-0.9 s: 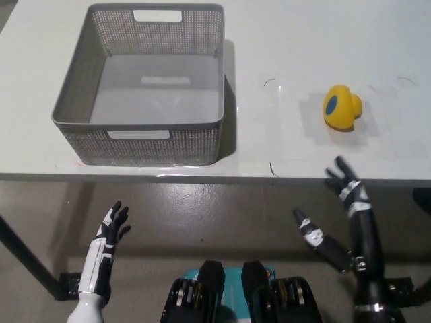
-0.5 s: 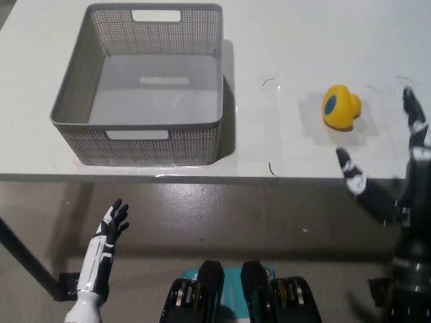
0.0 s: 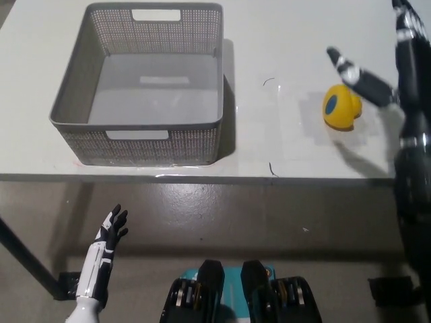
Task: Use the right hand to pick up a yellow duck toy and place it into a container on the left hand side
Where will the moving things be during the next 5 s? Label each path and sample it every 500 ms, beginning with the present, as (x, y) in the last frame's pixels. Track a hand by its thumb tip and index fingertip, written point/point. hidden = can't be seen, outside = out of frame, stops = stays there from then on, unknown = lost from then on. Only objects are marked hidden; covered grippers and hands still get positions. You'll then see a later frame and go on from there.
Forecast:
yellow rubber duck: (342, 107) (342, 107) (342, 107) (342, 107) (342, 107) (336, 108) (335, 109) (342, 110) (360, 110) (362, 106) (378, 96)
left robot hand: (102, 227)/(119, 205) (101, 231)/(118, 209) (90, 229)/(107, 207) (84, 228)/(101, 205) (82, 227)/(99, 205) (67, 223)/(84, 199) (41, 227)/(57, 200) (34, 222)/(50, 194) (63, 200)/(79, 173) (66, 197)/(84, 172) (65, 195)/(82, 170)
right robot hand: (329, 49)/(395, 0) (304, 15)/(342, 0) (315, 36)/(348, 13) (319, 57)/(349, 31) (311, 85)/(339, 62) (294, 106)/(317, 78) (292, 108)/(315, 81) (308, 113)/(332, 85) (341, 116)/(365, 89) (351, 114)/(369, 87) (368, 100)/(385, 77)

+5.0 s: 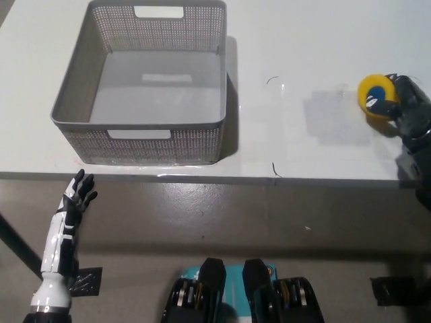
yellow rubber duck: (378, 96) (379, 82) (360, 20) hidden (137, 16) (138, 68) (169, 67) (177, 61) (177, 62) (176, 65) (175, 66)
left robot hand: (65, 195)/(82, 170) (62, 191)/(80, 165) (62, 189)/(80, 164) (66, 190)/(84, 164) (75, 194)/(93, 169) (80, 213)/(98, 188) (83, 233)/(101, 208) (83, 247)/(101, 222) (83, 250)/(100, 226) (86, 242)/(104, 218) (96, 220)/(115, 196)
right robot hand: (368, 100)/(385, 77) (367, 82)/(387, 63) (345, 19)/(370, 14) outside (131, 3)/(145, 0) (116, 53)/(133, 18) (108, 87)/(129, 33) (119, 71)/(151, 7) (181, 96)/(217, 20) (247, 166)/(286, 81) (293, 239)/(332, 162)

